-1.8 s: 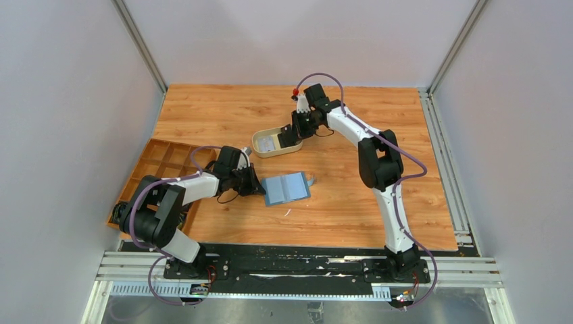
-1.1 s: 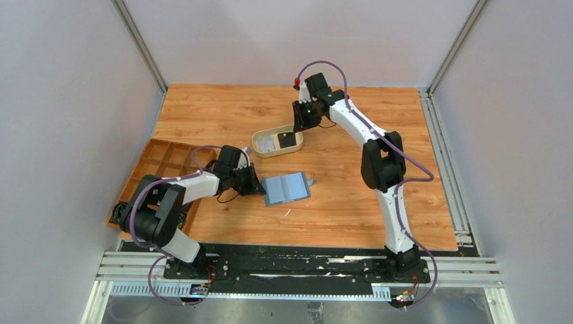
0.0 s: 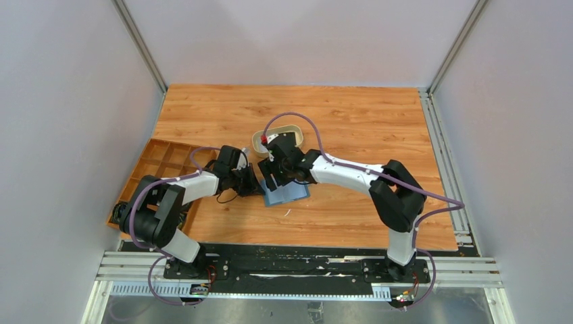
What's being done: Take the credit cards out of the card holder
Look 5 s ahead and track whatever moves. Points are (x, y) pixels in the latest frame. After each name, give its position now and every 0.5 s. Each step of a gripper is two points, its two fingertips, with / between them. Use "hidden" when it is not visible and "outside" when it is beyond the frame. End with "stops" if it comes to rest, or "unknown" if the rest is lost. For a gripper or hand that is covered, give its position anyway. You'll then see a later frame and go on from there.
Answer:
robot's right gripper: (267, 185)/(283, 176) (264, 192)/(279, 182) (266, 196)/(281, 186) (270, 196)/(285, 186) (283, 190)/(299, 180) (300, 179)/(317, 171) (305, 167)/(323, 159) (274, 194)/(290, 183) (266, 202)/(281, 191) (269, 201)/(284, 190) (280, 190)/(296, 181)

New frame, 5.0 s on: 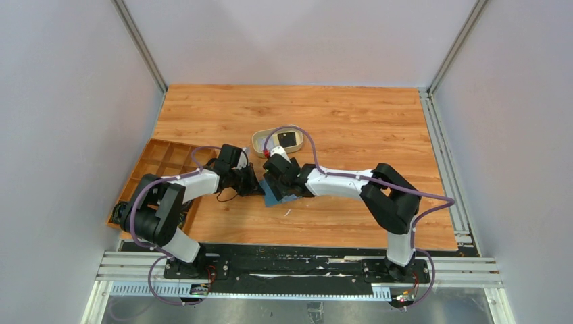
robot's right gripper: (279, 191)/(295, 181) (297, 179)/(314, 171) (306, 160)/(324, 154) (274, 187)/(289, 177) (266, 197)/(282, 187) (268, 196)/(283, 185) (286, 180)/(302, 172) (293, 171)/(310, 163) (273, 176)/(290, 166) (267, 193)/(283, 182) (265, 195)/(281, 184)

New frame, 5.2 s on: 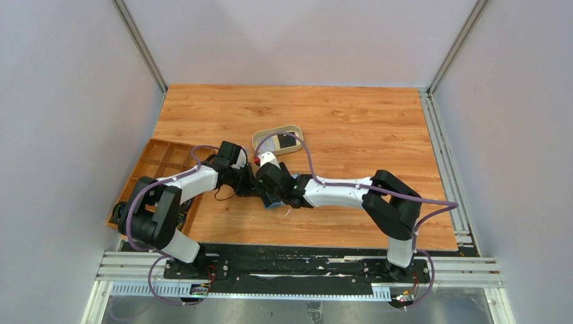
robot's right gripper: (264, 196)/(280, 186) (264, 203)/(280, 193) (272, 196)/(289, 188) (266, 197)/(282, 189) (268, 192)/(285, 185) (267, 193)/(283, 186) (278, 184)/(295, 176) (296, 165)/(314, 157) (267, 168)/(279, 158) (266, 192)/(276, 188) (268, 191)/(277, 188)

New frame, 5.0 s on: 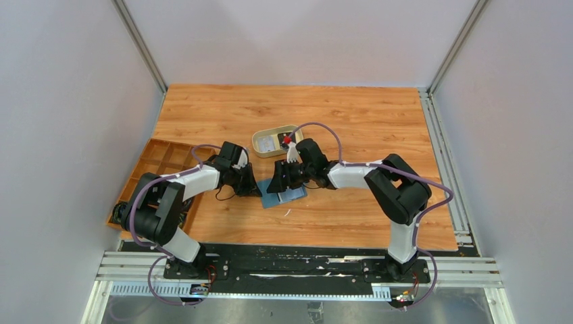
blue card holder: (282, 191) (282, 191) (282, 191) (282, 191) (282, 191) (283, 190) (283, 190) (284, 192) (284, 192) (287, 192) (299, 192)
black credit card: hidden hidden hidden hidden hidden hidden hidden hidden (274, 192) (277, 192) (289, 192)
robot's right gripper: (267, 191)/(277, 188) (268, 190)/(277, 188) (266, 191)/(276, 192) (268, 190)/(278, 193) (269, 188)/(280, 191) (267, 186)/(277, 189) (268, 188)/(275, 189) (274, 190)/(277, 191) (277, 192)/(277, 192) (281, 193)/(281, 193) (295, 192)/(295, 192)

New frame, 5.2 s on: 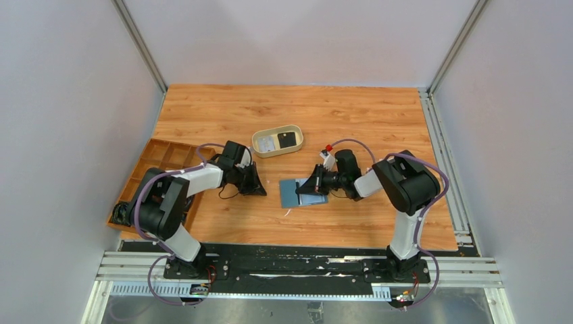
blue card holder: (304, 192) (304, 192) (304, 192) (304, 192) (304, 192) (304, 191) (300, 191) (290, 192) stops
black credit card: (294, 192) (294, 192) (294, 192) (294, 192) (294, 192) (301, 189) (308, 186) (313, 167) (303, 148) (289, 133) (288, 135)
robot's left gripper: (265, 193)/(265, 193) (270, 197)/(272, 196) (276, 193)/(279, 192) (281, 191)/(284, 189) (283, 190)/(283, 190) (283, 190)/(283, 190) (281, 191)/(281, 191) (269, 186)/(269, 186) (264, 190)/(265, 190) (262, 190)/(268, 188) (249, 186)/(268, 182)
robot's right gripper: (299, 192)/(299, 192) (298, 190)/(298, 190) (298, 189)/(298, 189) (297, 189)/(297, 189) (297, 189)/(297, 189) (301, 189)/(301, 189) (314, 185)/(314, 185) (319, 163)/(319, 163) (314, 134)/(314, 134) (295, 127)/(295, 127) (289, 133)/(289, 133)

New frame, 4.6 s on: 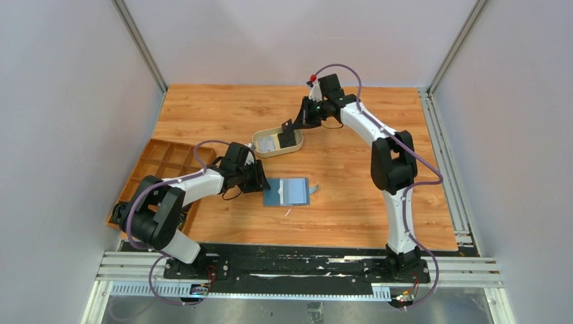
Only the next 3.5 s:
robot's left gripper: (261, 189)/(270, 187) (249, 186)/(268, 182) (248, 187)/(267, 182) (247, 186)/(266, 182) (234, 181)/(256, 176) (220, 164)/(244, 161) (212, 161)/(237, 157) (212, 159)/(237, 155)
robot's right gripper: (292, 127)/(292, 127) (289, 135)/(289, 135) (291, 137)/(291, 137) (294, 134)/(298, 135) (298, 115)/(317, 114) (318, 144)/(340, 140) (323, 153)/(345, 150) (324, 151)/(344, 149)

